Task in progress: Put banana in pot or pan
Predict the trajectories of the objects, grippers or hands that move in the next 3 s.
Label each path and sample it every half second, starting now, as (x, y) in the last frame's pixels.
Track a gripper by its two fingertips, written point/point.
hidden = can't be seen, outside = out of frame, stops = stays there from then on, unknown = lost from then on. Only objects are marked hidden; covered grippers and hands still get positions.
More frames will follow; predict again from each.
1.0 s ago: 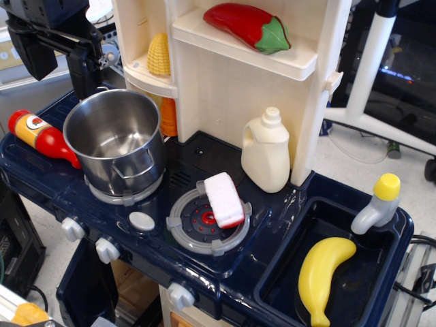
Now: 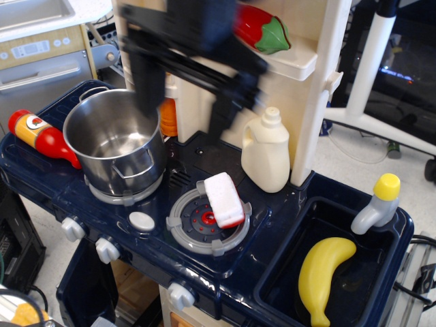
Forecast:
yellow toy banana: (321, 275) (321, 275) (321, 275) (321, 275) (321, 275) (308, 273) (244, 213)
black gripper: (149, 117)/(213, 142) (265, 192)/(331, 227) (292, 249)/(357, 285) (292, 263)/(355, 297) (294, 274)/(344, 300) (286, 268)/(324, 284) (217, 210)/(266, 225)

